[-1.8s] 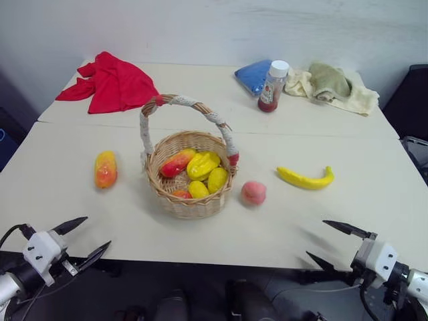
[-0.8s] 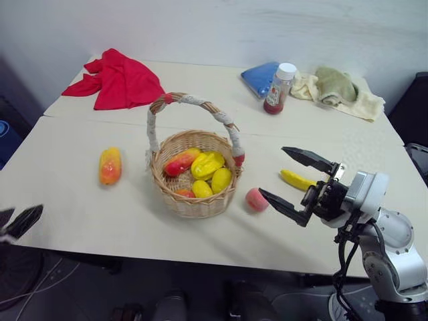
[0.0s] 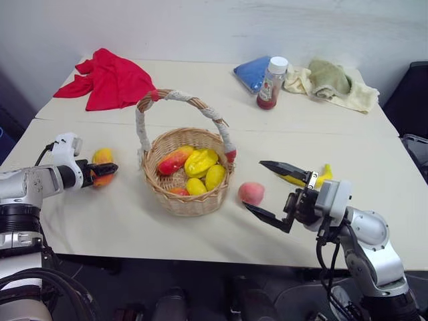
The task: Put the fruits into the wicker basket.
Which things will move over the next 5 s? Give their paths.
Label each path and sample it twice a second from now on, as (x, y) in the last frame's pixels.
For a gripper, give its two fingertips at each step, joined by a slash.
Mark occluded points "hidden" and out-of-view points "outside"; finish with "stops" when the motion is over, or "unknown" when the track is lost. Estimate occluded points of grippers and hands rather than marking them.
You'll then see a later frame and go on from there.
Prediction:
yellow-orange mango: (102, 167) (143, 161) (184, 154) (184, 172) (179, 173) (176, 174) (176, 174) (180, 175) (179, 176) stops
pink peach: (251, 193) (250, 192) (250, 191) (253, 191) (252, 193) (228, 180) (188, 159) (192, 173) (192, 184) stops
yellow banana: (304, 177) (304, 176) (304, 175) (306, 176) (307, 176) (304, 174) (303, 174) (306, 175) (303, 174) (301, 172) (295, 184)
left gripper: (116, 166)/(118, 167) (146, 155)/(154, 168) (176, 145)/(190, 169) (145, 169)/(153, 199) (122, 188)/(127, 221) (129, 190)/(135, 223) (132, 189)/(141, 219) (142, 183)/(150, 216) (152, 179)/(158, 214) (159, 185)/(165, 220) (155, 185)/(162, 220)
right gripper: (259, 162)/(242, 202) (274, 176)/(257, 212) (290, 191)/(272, 223) (271, 182)/(255, 209) (251, 179)/(238, 201) (229, 172)/(216, 193) (189, 151)/(175, 178) (270, 167)/(250, 191) (348, 190)/(322, 211) (324, 170)/(305, 191) (289, 168)/(282, 179)

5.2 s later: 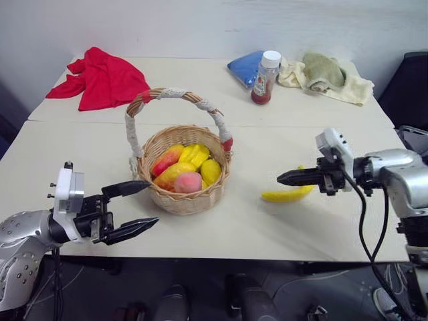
yellow-orange mango: (175, 176) (180, 175) (175, 175) (171, 176) (173, 175) (173, 175) (169, 176) (180, 170) (219, 135) (306, 126) (312, 128)
pink peach: (188, 183) (193, 183) (188, 183) (185, 183) (186, 183) (186, 184) (182, 184) (191, 180) (221, 148) (298, 126) (303, 128)
yellow banana: (291, 191) (296, 192) (290, 191) (265, 187) (163, 138) (185, 155) (181, 155) (193, 151) (241, 127) (324, 128) (332, 130)
wicker basket: (181, 161) (187, 160) (181, 161) (177, 161) (179, 160) (179, 160) (174, 161) (187, 156) (237, 124) (317, 123) (324, 126)
left gripper: (151, 184)/(159, 219) (141, 186)/(152, 219) (151, 184)/(161, 218) (139, 179)/(153, 207) (122, 175)/(140, 199) (116, 168)/(136, 191) (119, 170)/(139, 195) (128, 169)/(147, 195) (158, 163)/(171, 195) (186, 162)/(193, 197) (176, 177)/(183, 209)
right gripper: (278, 177)/(277, 180) (265, 187)/(267, 200) (288, 182)/(291, 208) (259, 187)/(257, 199) (163, 141)/(157, 154) (186, 181)/(191, 214) (230, 153)/(228, 174) (214, 140)/(214, 151) (270, 121)/(265, 127) (340, 120)/(330, 124) (382, 136)/(346, 155)

